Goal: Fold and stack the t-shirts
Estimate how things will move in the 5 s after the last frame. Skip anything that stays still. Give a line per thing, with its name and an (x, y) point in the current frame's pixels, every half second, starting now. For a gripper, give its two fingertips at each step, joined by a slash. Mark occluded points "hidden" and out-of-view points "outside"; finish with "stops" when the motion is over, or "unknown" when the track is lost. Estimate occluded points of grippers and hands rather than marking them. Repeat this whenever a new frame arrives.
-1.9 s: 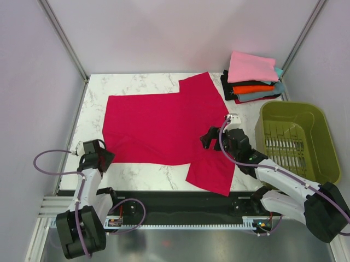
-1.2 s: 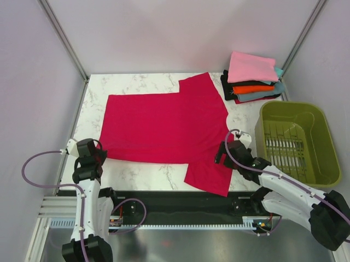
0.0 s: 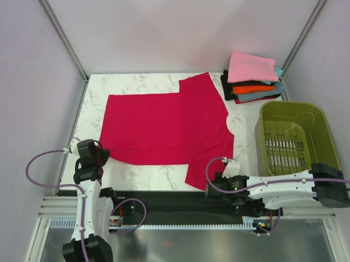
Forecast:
crimson t-shirt: (174, 130) (172, 127) (170, 123) (170, 119) stops
robot's left gripper: (106, 151)/(106, 151) (107, 150)/(107, 150) (106, 139)/(106, 139) (111, 137)/(111, 137) (108, 130)/(108, 130) (110, 133)/(110, 133) (101, 127)/(108, 122) (107, 140)/(115, 135) (111, 140)/(119, 136) stops
robot's right gripper: (215, 190)/(226, 191) (219, 183)/(219, 183) (218, 146)/(218, 146) (217, 120)/(217, 120) (215, 110)/(215, 110) (216, 107)/(216, 107) (212, 96)/(227, 98) (206, 120)/(220, 122) (201, 124)/(213, 126) (198, 122)/(207, 124) (182, 105)/(186, 106)

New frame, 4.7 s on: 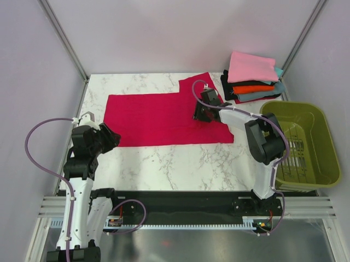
robot's left gripper: (112, 139)/(119, 136) (112, 139)/(120, 136) (114, 139)/(121, 136) (115, 139)/(122, 136) (115, 139)/(122, 136) (115, 139)/(123, 136) (116, 140)/(123, 136) (116, 140)/(124, 137) (117, 140)/(124, 137) (118, 141)/(125, 137) (115, 112)/(122, 108)
robot's right gripper: (193, 118)/(200, 119) (182, 101)/(187, 102) (204, 121)/(211, 122) (203, 126)/(209, 127) (205, 126)/(205, 126) (191, 108)/(197, 109) (190, 82)/(201, 84) (203, 75)/(213, 77) (200, 76)/(209, 78) (203, 80)/(203, 80) (206, 71)/(206, 71)

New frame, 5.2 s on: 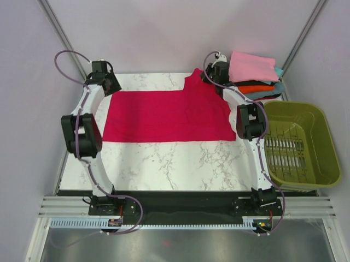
crimson t-shirt: (173, 114) (171, 115) (171, 115) (171, 115) (170, 117) (169, 120) (168, 123) stops
robot's left gripper: (113, 92)/(119, 89) (109, 91)/(114, 89) (113, 92)/(117, 90) (118, 92)/(118, 92) (116, 99)/(116, 99) (111, 105)/(111, 105) (108, 107)/(108, 107) (107, 112)/(107, 112) (90, 115)/(99, 109) (99, 124)/(108, 119) (133, 114)/(142, 110)
robot's right gripper: (201, 75)/(201, 75) (190, 84)/(190, 84) (191, 81)/(191, 81) (195, 80)/(195, 80) (201, 87)/(201, 87) (208, 102)/(208, 102) (212, 107)/(212, 107) (215, 113)/(215, 113) (217, 126)/(224, 127) (211, 108)/(218, 109) (207, 125)/(215, 126)

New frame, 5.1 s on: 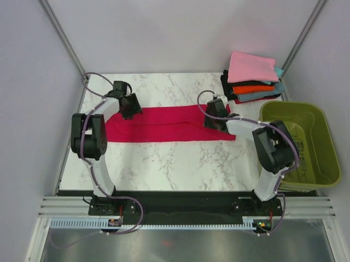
crimson t-shirt: (168, 124) (166, 123) (174, 125) (184, 129) (184, 130) (184, 130) (184, 130) (184, 130) (184, 130) (184, 128) (184, 123)
robot's left gripper: (134, 117)/(143, 113) (142, 133)/(151, 129) (174, 163)/(184, 160) (171, 166)/(182, 165) (158, 172)/(170, 171) (158, 177)/(169, 176) (161, 176)/(171, 176) (161, 177)/(170, 176) (164, 180)/(168, 180) (162, 183)/(162, 183) (168, 157)/(168, 157)
robot's right gripper: (206, 123)/(215, 125) (196, 97)/(203, 99) (175, 83)/(182, 85) (176, 82)/(183, 85) (197, 86)/(209, 88) (204, 164)/(218, 165) (199, 169)/(211, 170) (202, 178)/(208, 179) (205, 180)/(205, 180) (209, 183)/(209, 183) (206, 154)/(206, 154)

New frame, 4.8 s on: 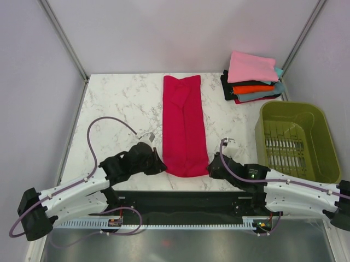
crimson t-shirt: (184, 127) (184, 116) (184, 112) (184, 111) (184, 111) (184, 111) (184, 111) (184, 111) (183, 115) (183, 128) (182, 129)
robot's left gripper: (166, 167)/(166, 167) (164, 131)/(164, 131) (165, 116)/(165, 116) (161, 109)/(168, 107) (155, 109)/(162, 106) (155, 147)/(162, 145) (158, 142)/(166, 140) (163, 141)/(169, 139) (169, 145)/(169, 145) (170, 162)/(170, 162) (164, 137)/(164, 137)
robot's right gripper: (207, 168)/(207, 168) (206, 127)/(206, 127) (205, 114)/(205, 114) (197, 103)/(209, 104) (202, 100)/(214, 102) (203, 140)/(213, 142) (201, 138)/(206, 139) (201, 138)/(204, 139) (203, 141)/(203, 141) (207, 152)/(207, 152) (205, 130)/(205, 130)

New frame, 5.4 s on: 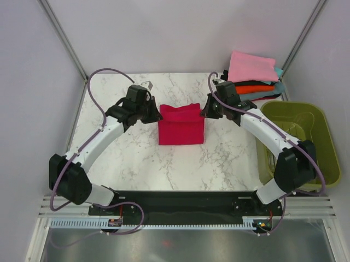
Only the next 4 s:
crimson t-shirt: (181, 125) (182, 120) (182, 120) (181, 120) (182, 119) (186, 115) (213, 86) (233, 58) (237, 63)
robot's left gripper: (161, 118)/(161, 118) (161, 107)/(164, 106) (149, 98)/(160, 93) (141, 117)/(153, 114) (134, 143)/(146, 142) (125, 142)/(139, 143) (122, 140)/(136, 141) stops
robot's right gripper: (202, 114)/(202, 114) (192, 98)/(201, 100) (199, 99)/(213, 103) (193, 104)/(204, 106) (192, 106)/(192, 106) (193, 103)/(193, 103) (214, 69)/(214, 69) (242, 37)/(242, 37) (247, 43)/(247, 43)

